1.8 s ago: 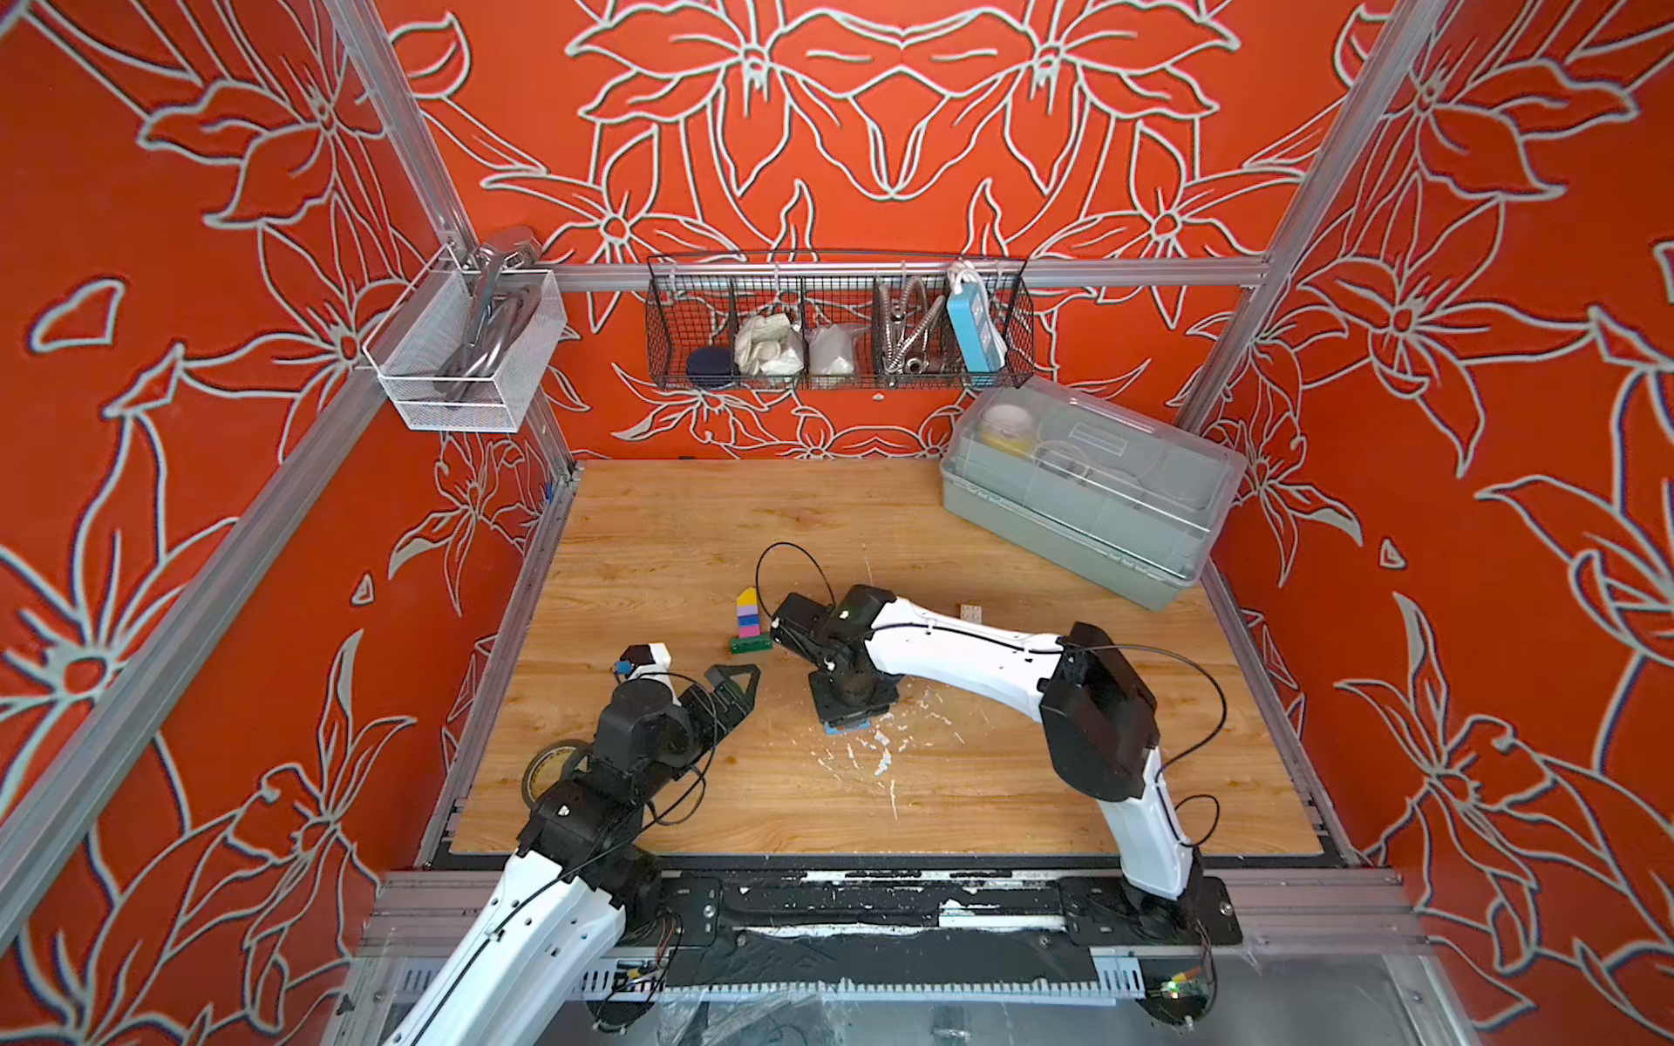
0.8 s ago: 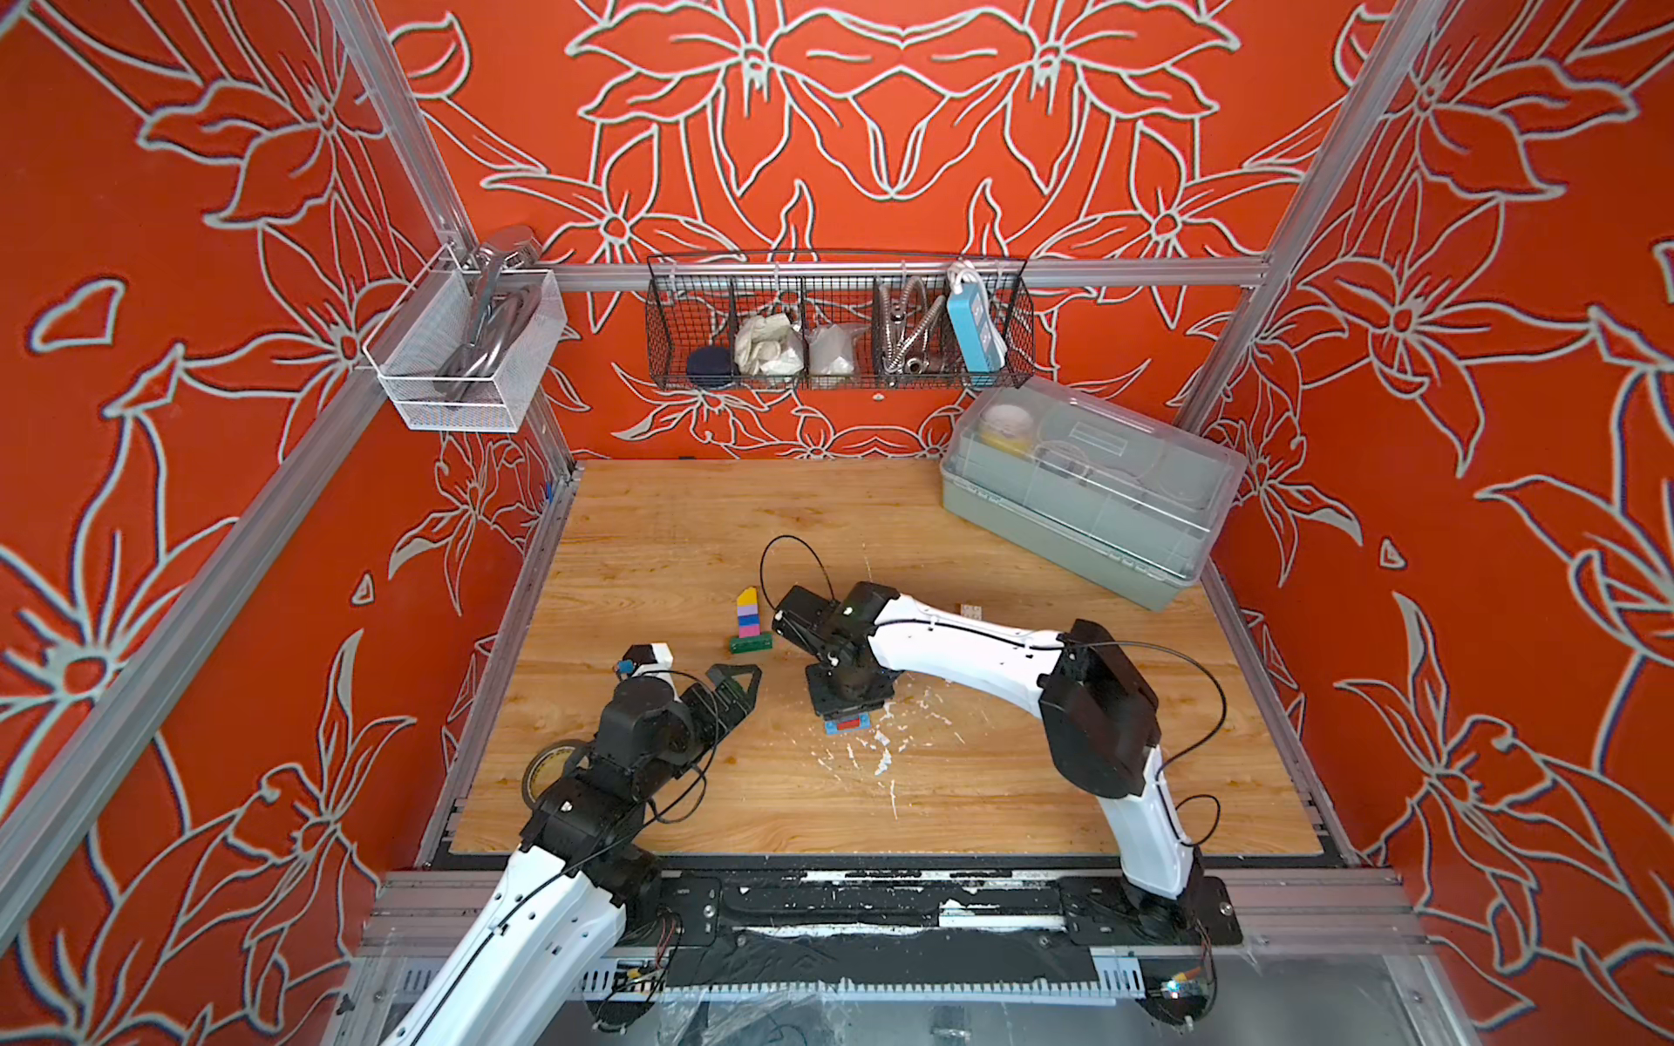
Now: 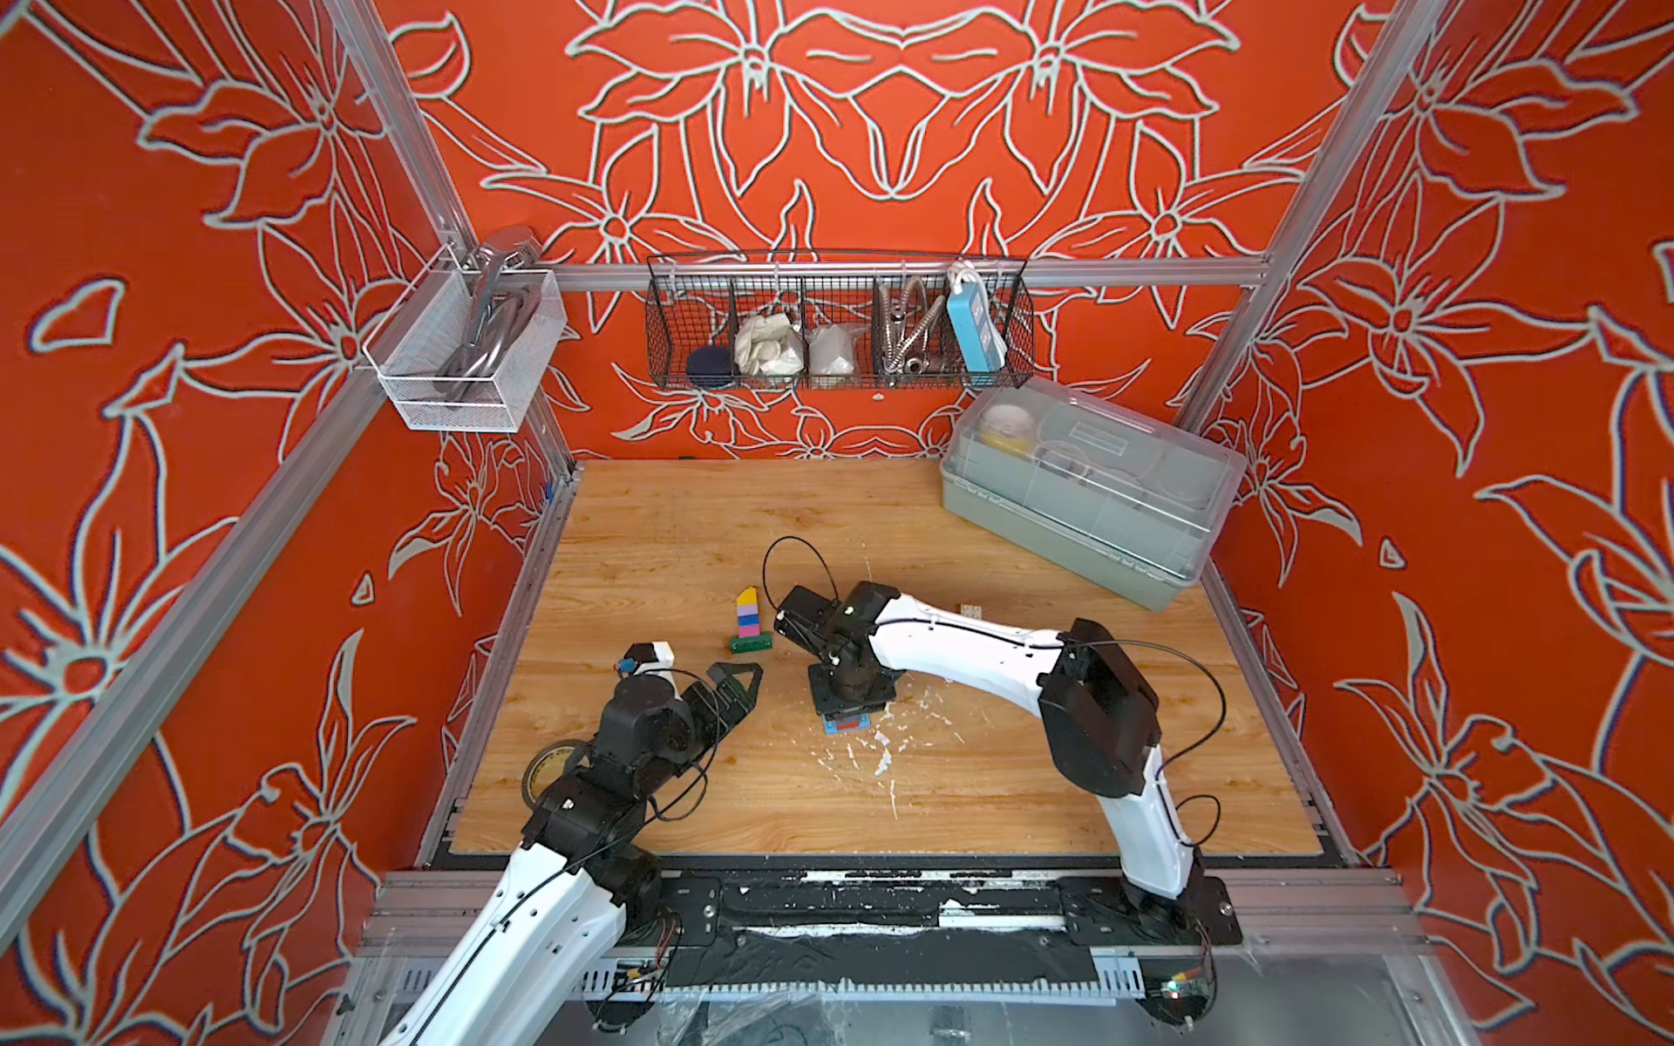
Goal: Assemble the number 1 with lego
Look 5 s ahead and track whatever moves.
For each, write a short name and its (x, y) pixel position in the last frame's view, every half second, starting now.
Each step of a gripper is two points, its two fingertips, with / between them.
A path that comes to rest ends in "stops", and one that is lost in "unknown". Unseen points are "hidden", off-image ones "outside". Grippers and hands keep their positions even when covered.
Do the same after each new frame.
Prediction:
robot's right gripper: (835, 714)/(858, 710) (833, 715)/(856, 712) (835, 721)/(857, 717) (829, 716)/(857, 714) (828, 710)/(869, 706) (857, 646)/(894, 641) (839, 666)/(866, 662) (833, 660)/(866, 655) (825, 667)/(855, 656) (845, 670)/(866, 662) (867, 662)/(888, 657)

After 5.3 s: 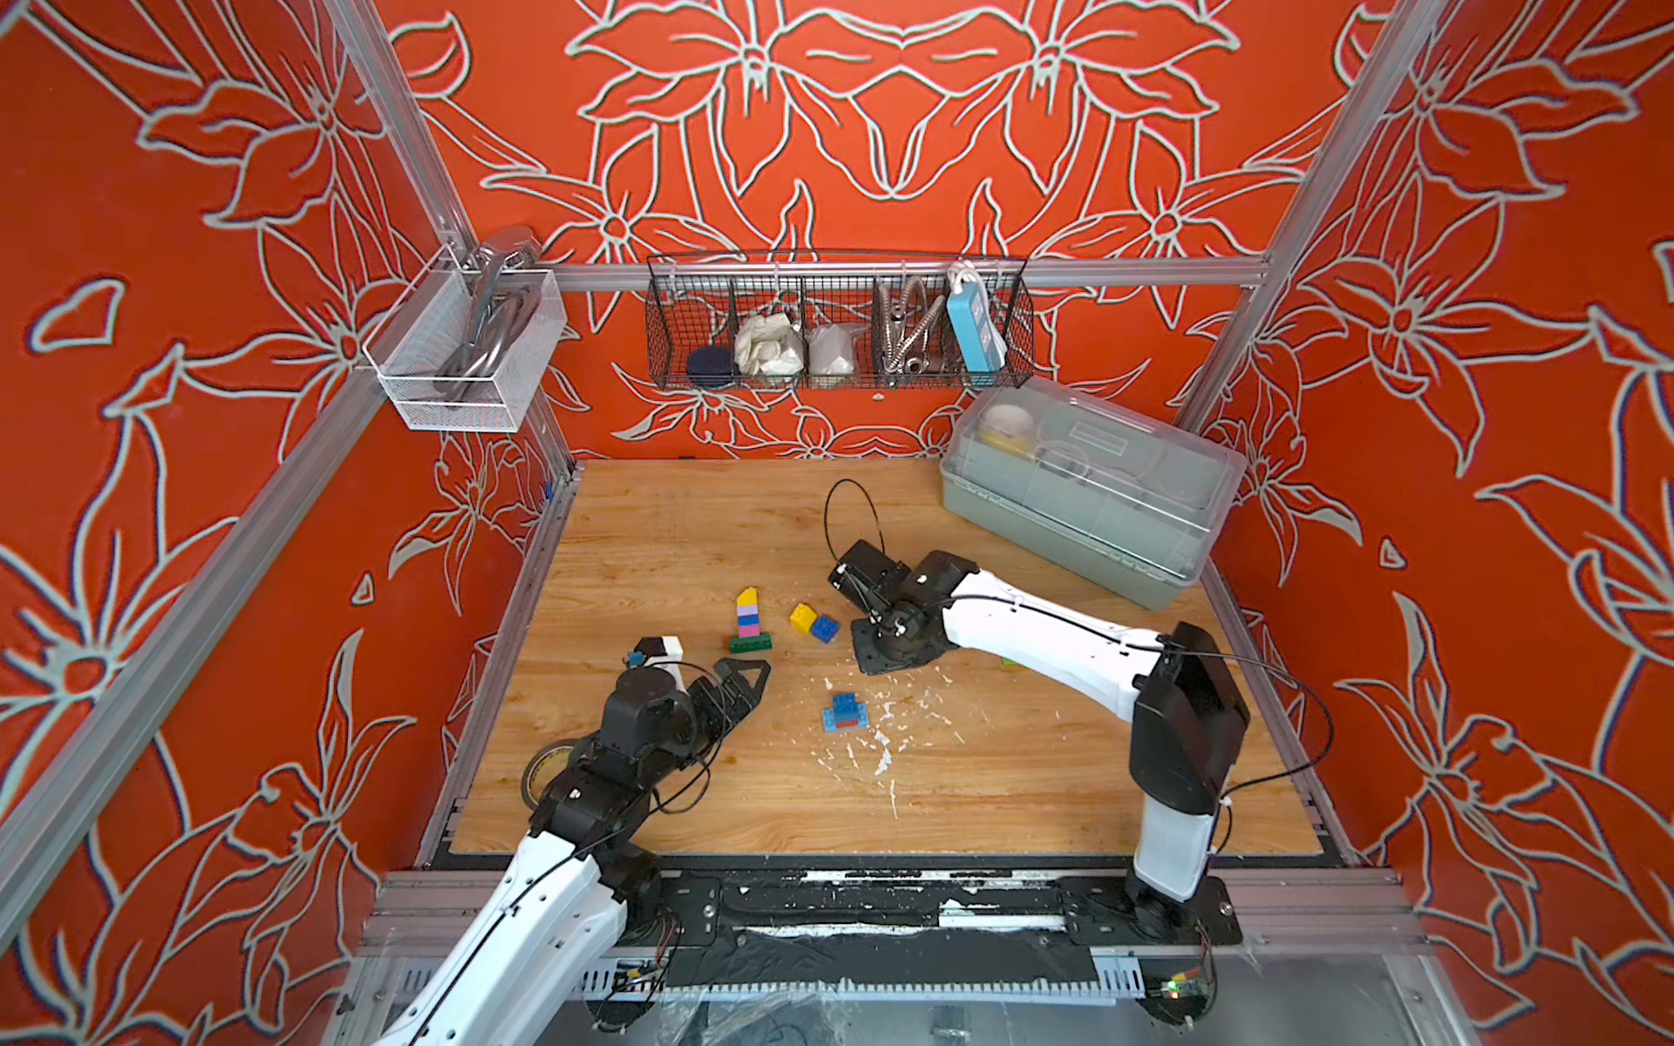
robot's right gripper: (870, 661)/(893, 657) (853, 695)/(876, 689) (842, 703)/(865, 698) (838, 705)/(861, 700) stops

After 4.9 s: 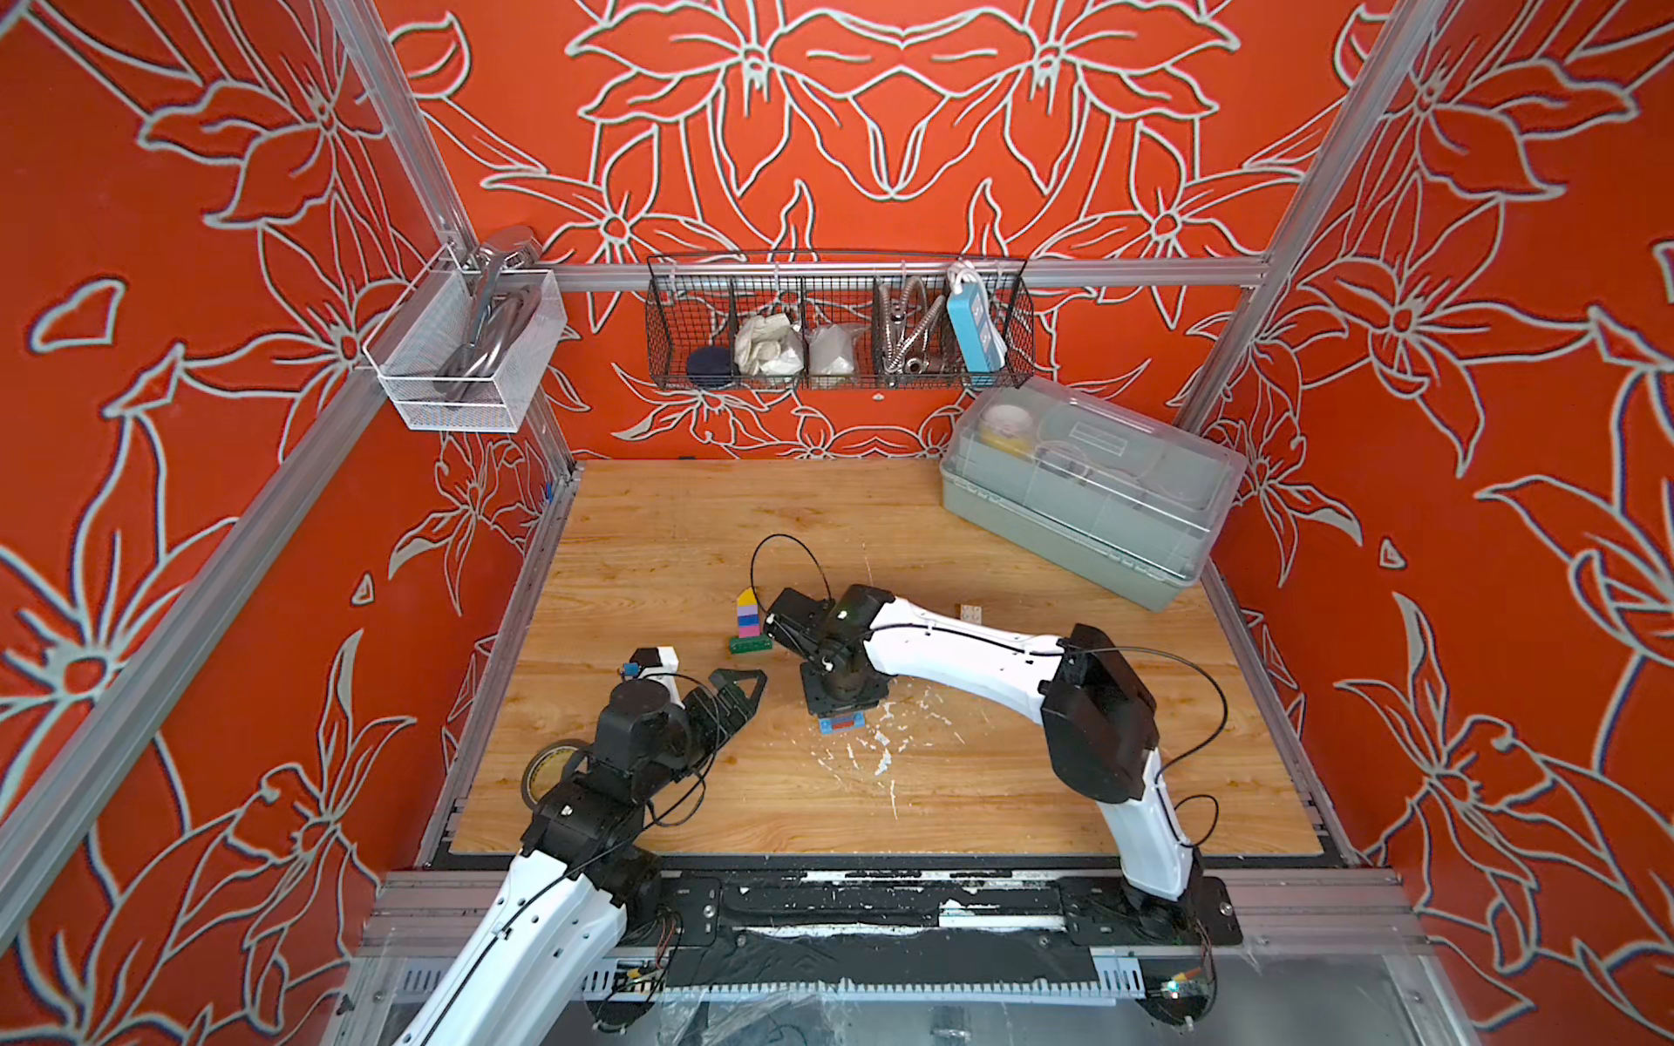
yellow brick: hidden hidden (868, 638) (868, 638) (870, 641) (877, 657) (888, 685) (881, 698) stops
robot's right gripper: (828, 708)/(851, 703) (822, 701)/(861, 694) (852, 608)/(884, 605) (852, 585)/(871, 583) (852, 608)/(863, 607) (867, 643)/(880, 643) (894, 674)/(907, 676) (891, 702)/(911, 704) (883, 679)/(917, 679) (865, 690)/(899, 687) (874, 698)/(908, 693)

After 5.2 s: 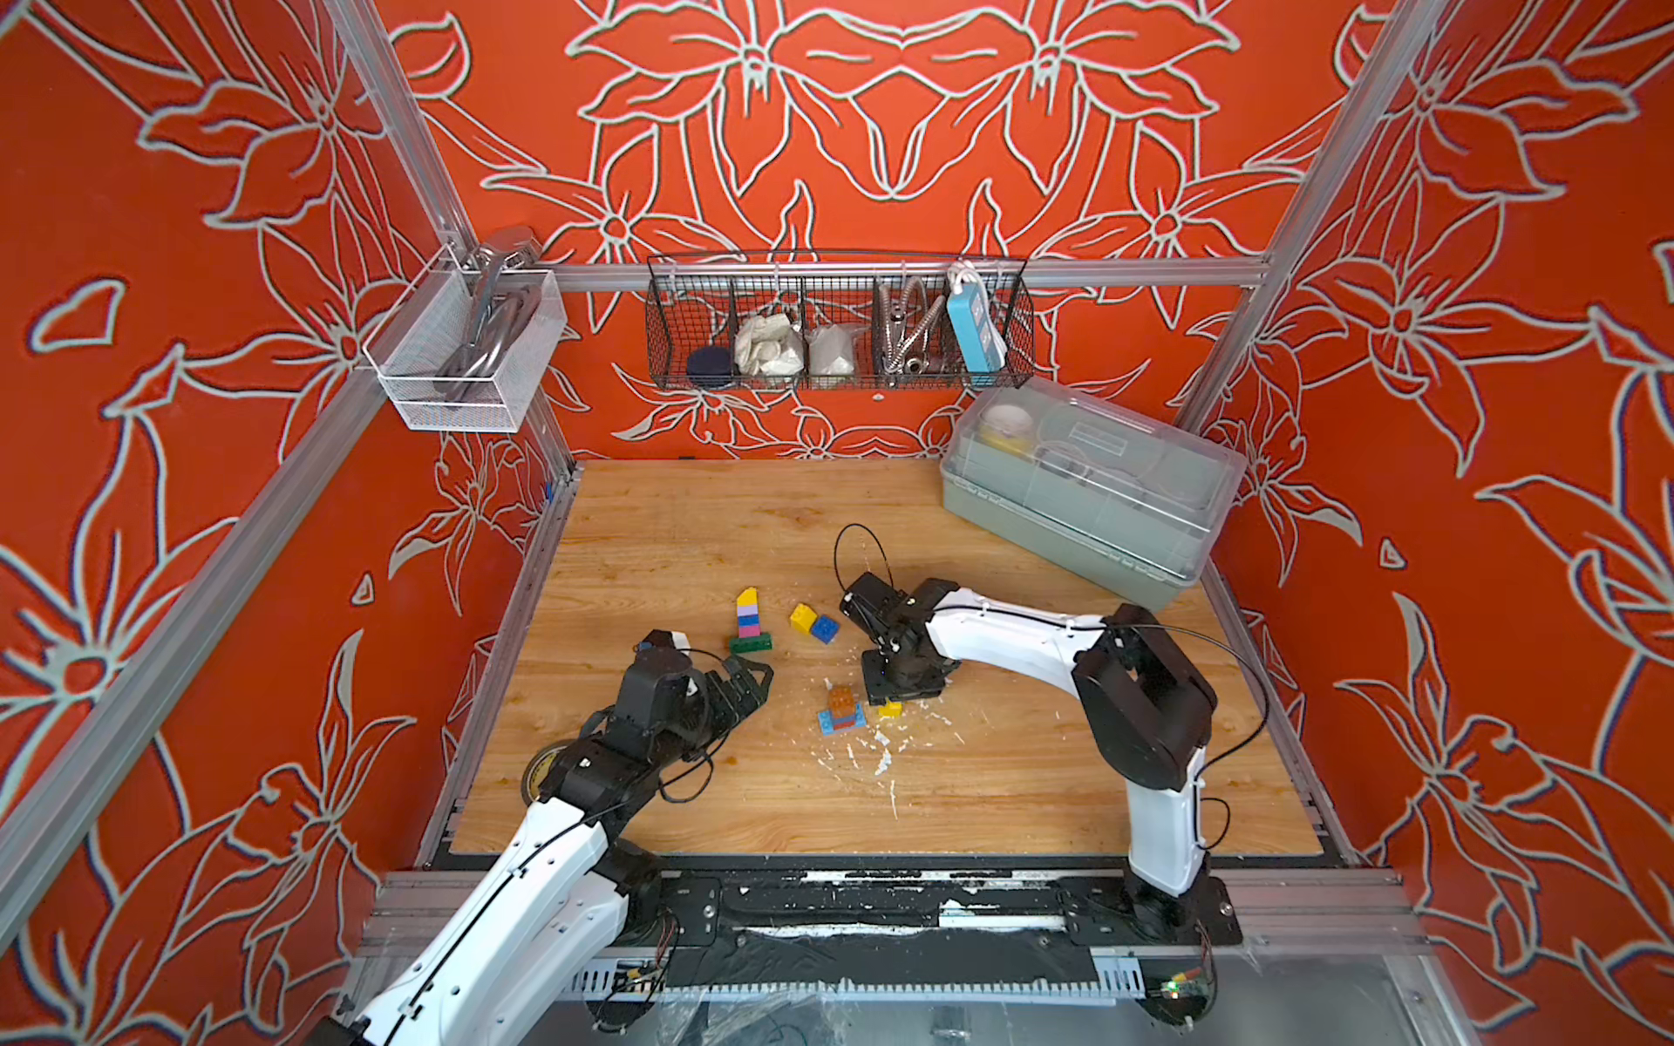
yellow brick: (887, 703) (888, 703) (892, 703) hidden hidden hidden (845, 701) stops
robot's right gripper: (875, 698)/(910, 693) (876, 700)/(909, 695) (882, 708)/(910, 702) (887, 706)/(909, 702) (865, 668)/(889, 663) (840, 696)/(863, 687) (833, 702)/(856, 694) stops

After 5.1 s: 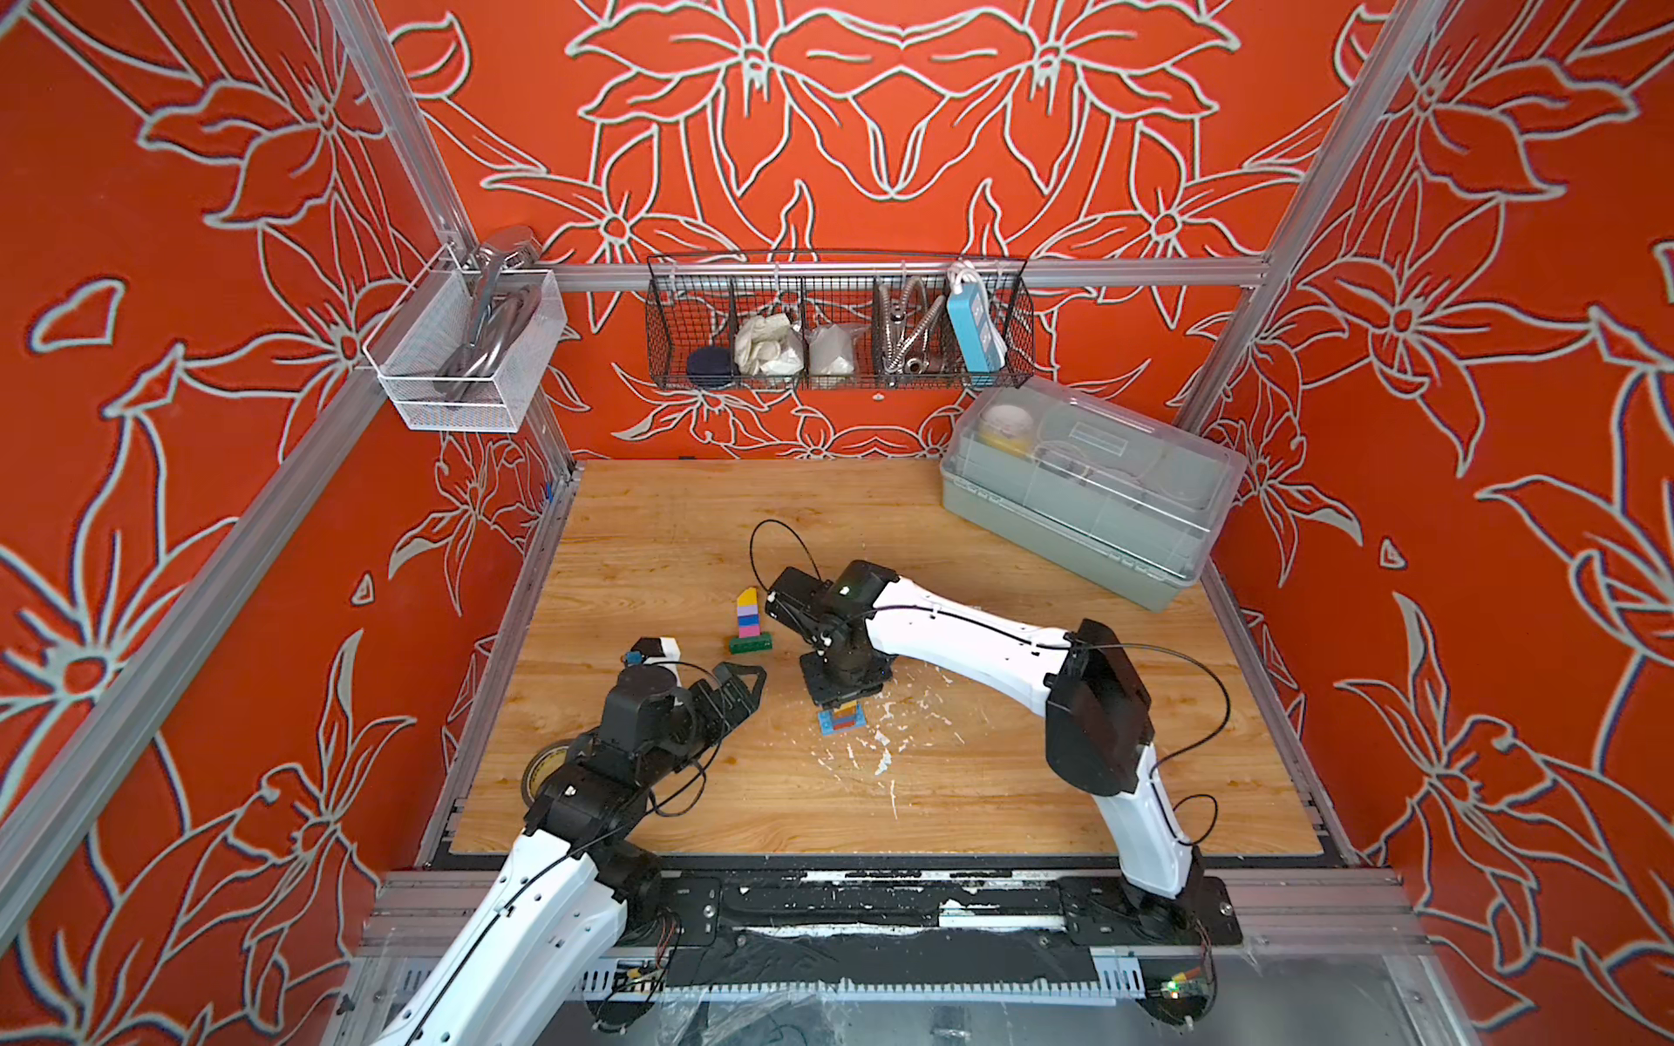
robot's left gripper: (721, 711)/(764, 673) (721, 709)/(762, 672) (719, 709)/(760, 672) (719, 712)/(760, 674) (719, 713)/(760, 675) (720, 714)/(761, 676) (726, 719)/(768, 681) (763, 755)/(828, 733) (732, 753)/(790, 726) (727, 759)/(769, 730) (724, 763)/(767, 733)
robot's right gripper: (830, 704)/(853, 696) (829, 705)/(853, 699) (829, 706)/(852, 700) (828, 708)/(851, 700) (830, 712)/(852, 703) (826, 719)/(868, 701) (852, 677)/(912, 662) (928, 649)/(985, 651) (865, 747)/(907, 726) (829, 749)/(873, 719) (825, 722)/(863, 700)

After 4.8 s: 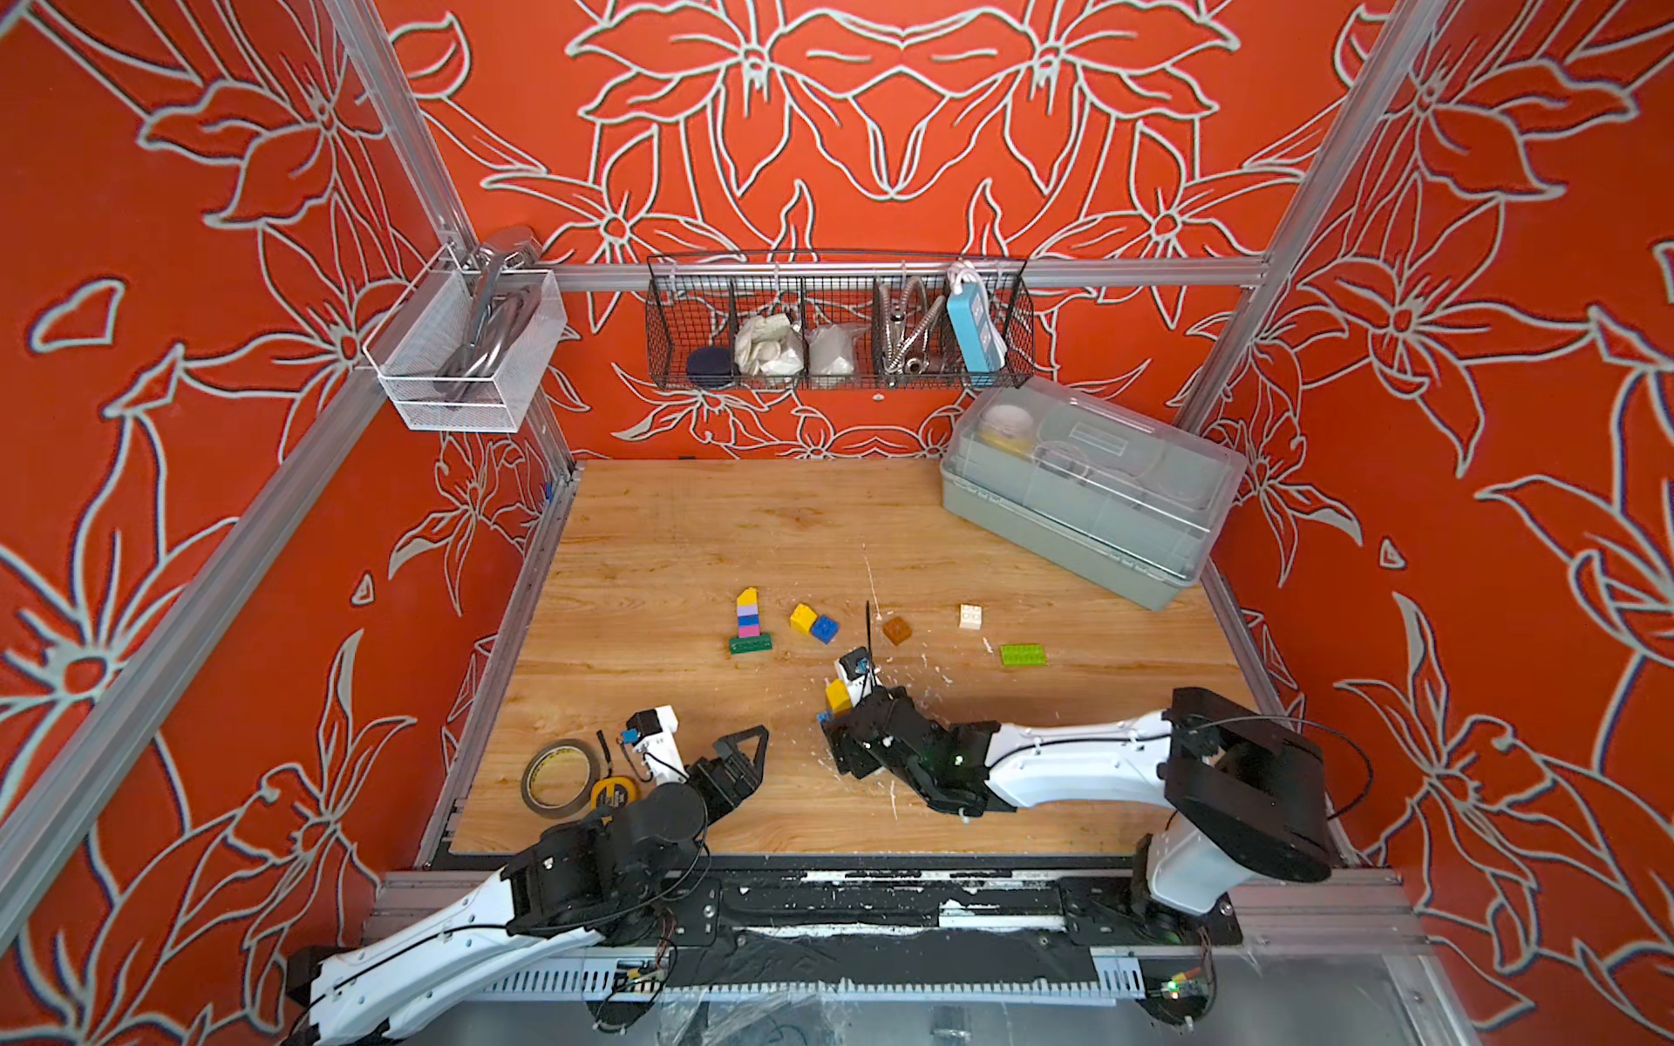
long light blue brick: (842, 719) hidden hidden (874, 675) (882, 702) (880, 704) (879, 704) (879, 706) hidden hidden hidden
yellow brick: (840, 693) (840, 693) hidden hidden hidden hidden hidden (863, 651) (865, 653) (855, 620) (858, 599)
robot's right gripper: (823, 726)/(867, 700) (828, 719)/(862, 700) (834, 710)/(853, 700) (854, 662)/(876, 654) (871, 687)/(892, 679) (862, 680)/(883, 673) (858, 681)/(888, 672) (893, 711)/(916, 708) (870, 726)/(887, 727) (846, 679)/(862, 682) (844, 659)/(860, 663)

